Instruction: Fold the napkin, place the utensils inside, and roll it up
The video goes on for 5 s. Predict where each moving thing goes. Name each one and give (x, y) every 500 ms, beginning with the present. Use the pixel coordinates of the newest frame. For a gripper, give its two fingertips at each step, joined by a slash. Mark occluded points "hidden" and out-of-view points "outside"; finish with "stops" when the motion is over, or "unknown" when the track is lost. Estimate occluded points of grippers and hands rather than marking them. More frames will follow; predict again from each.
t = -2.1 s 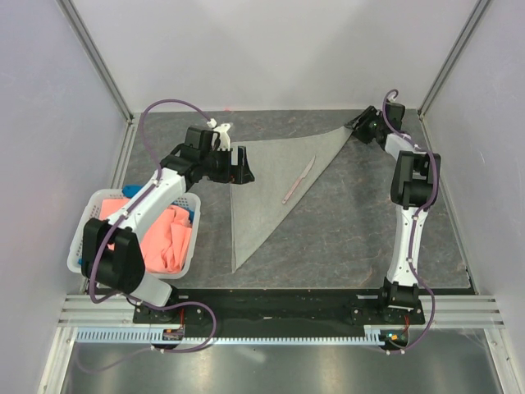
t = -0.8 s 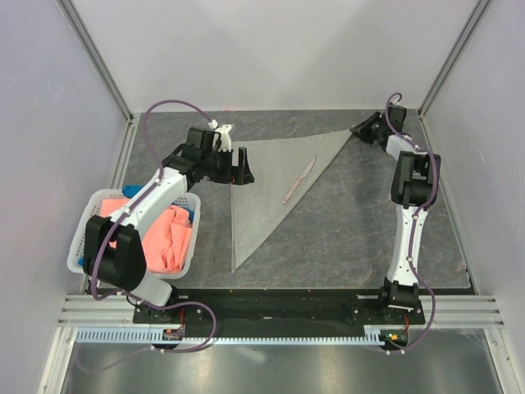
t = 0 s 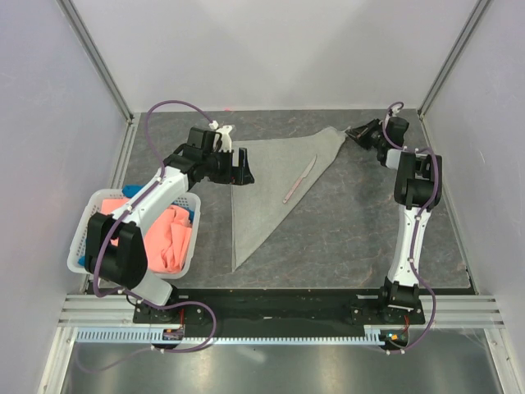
robot's left gripper: (232, 178)/(253, 180) (232, 178)/(253, 180) (232, 176)/(253, 178) (233, 174)/(253, 177) (234, 174)/(254, 177) (234, 174)/(254, 177) (234, 174)/(254, 177) (234, 227)/(252, 227) (225, 254)/(242, 251) (226, 268)/(240, 264) (231, 266)/(239, 264)
robot's right gripper: (347, 133)/(347, 133) (330, 128)/(330, 128) (305, 153)/(305, 153) (299, 167)/(299, 167) (297, 177)/(297, 177) (293, 182)/(296, 183) (293, 176)/(300, 177) (297, 171)/(305, 171) (301, 180)/(309, 179) stops

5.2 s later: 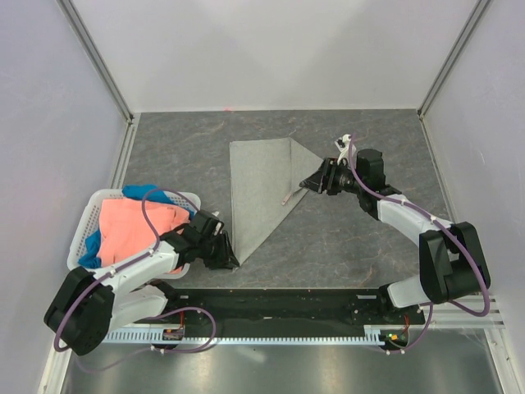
grey cloth napkin: (266, 185) (267, 185) (270, 181) (273, 175) (277, 171) stops
robot's left gripper: (232, 266)/(238, 264) (236, 265)/(236, 265) (258, 222)/(258, 222) (286, 185)/(286, 185) (306, 164)/(306, 164) (311, 158)/(311, 158) (315, 150)/(315, 150) (318, 150)/(318, 150) (317, 158)/(317, 158) (315, 160)/(316, 160) (300, 153)/(318, 155)
robot's right gripper: (301, 184)/(309, 184) (302, 184)/(310, 184) (310, 181)/(320, 181) (318, 180)/(329, 181) (325, 178)/(337, 179) (328, 180)/(339, 181) (329, 181)/(340, 183) (330, 183)/(341, 184) (331, 185)/(342, 187) (333, 186)/(344, 188) (330, 177)/(341, 181)

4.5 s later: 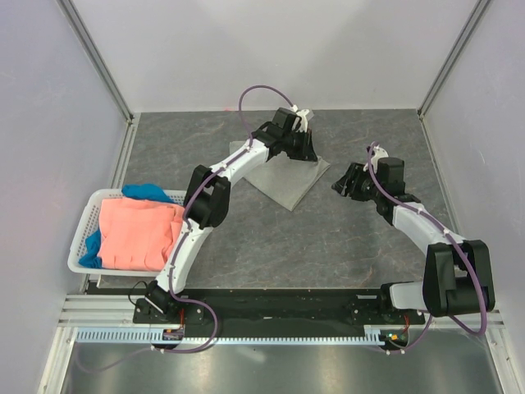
grey cloth napkin: (279, 169) (280, 169) (280, 169) (280, 169) (282, 172) (286, 188) stops
robot's left gripper: (314, 160)/(318, 160) (297, 154)/(315, 155) (251, 180)/(270, 177) (240, 187)/(257, 183) (241, 183)/(257, 179) (239, 200)/(257, 196) (243, 223)/(260, 219) (252, 225)/(266, 222) (257, 221)/(269, 218) (260, 222)/(265, 220) (258, 222)/(263, 220)
robot's right gripper: (333, 186)/(345, 188) (330, 176)/(340, 179) (324, 167)/(333, 171) (323, 166)/(330, 169) (324, 175)/(324, 175) (322, 211)/(332, 217) (331, 206)/(340, 210) (335, 207)/(344, 211) (331, 209)/(335, 211) (328, 210)/(329, 211) (325, 209)/(332, 212)

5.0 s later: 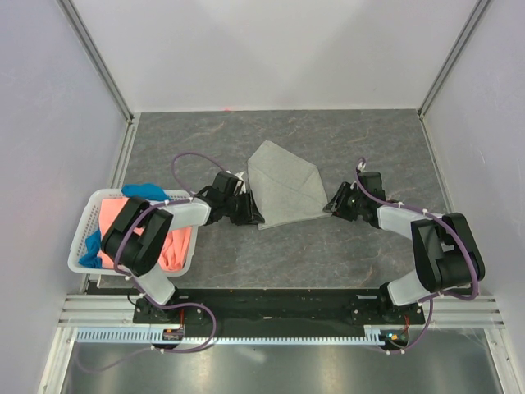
grey cloth napkin: (285, 189) (286, 189) (292, 192) (300, 197) (300, 197) (299, 198) (297, 201) (295, 202) stops
robot's left gripper: (258, 222)/(263, 220) (254, 223)/(264, 220) (251, 226)/(264, 222) (257, 231)/(267, 227) (265, 233)/(272, 229) (269, 232)/(270, 231) (267, 234)/(267, 234) (261, 231)/(261, 231) stops
robot's right gripper: (325, 209)/(332, 212) (325, 209)/(330, 211) (331, 218)/(331, 218) (338, 229)/(338, 229) (338, 229)/(338, 229) (339, 229)/(339, 229) (322, 214)/(342, 212) (267, 240)/(283, 226) (264, 241)/(278, 227) (275, 236)/(287, 225) (283, 231)/(284, 231)

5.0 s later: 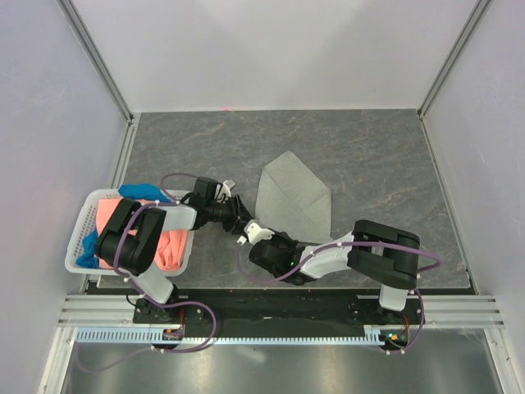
grey cloth napkin: (293, 204) (293, 206) (292, 209) (292, 211) stops
robot's left gripper: (256, 229)/(260, 225) (246, 222)/(258, 215) (242, 224)/(256, 219) (244, 232)/(259, 229) (253, 234)/(258, 233) (245, 233)/(262, 231) (235, 236)/(253, 237) (250, 229)/(267, 239) (260, 228)/(275, 242) (262, 231)/(273, 242) (263, 232)/(274, 243)
robot's right gripper: (283, 232)/(283, 232) (281, 234)/(281, 234) (281, 239)/(281, 239) stops

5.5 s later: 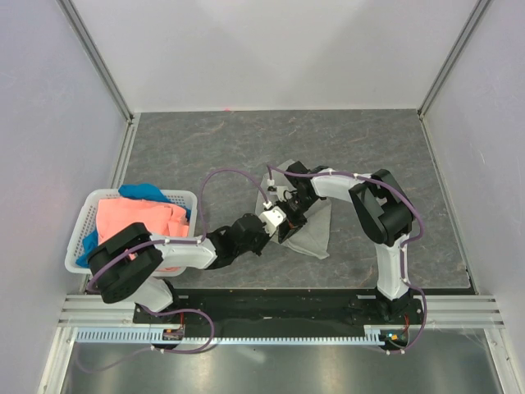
robot's left gripper: (269, 235)/(269, 235) (273, 240)/(273, 240) (272, 247)/(272, 247) (270, 251)/(270, 251) (269, 250)/(269, 250) (258, 238)/(270, 242) (246, 237)/(262, 242) (248, 245)/(261, 248) (251, 243)/(259, 245) (256, 242)/(256, 242) (257, 241)/(257, 241)
robot's right gripper: (281, 241)/(281, 241) (289, 219)/(298, 218) (288, 240)/(300, 229) (280, 252)/(289, 238) (278, 246)/(279, 244) (277, 243)/(277, 243) (280, 245)/(280, 245) (280, 245)/(280, 245) (280, 245)/(280, 245) (280, 245)/(280, 244) (288, 244)/(301, 232)

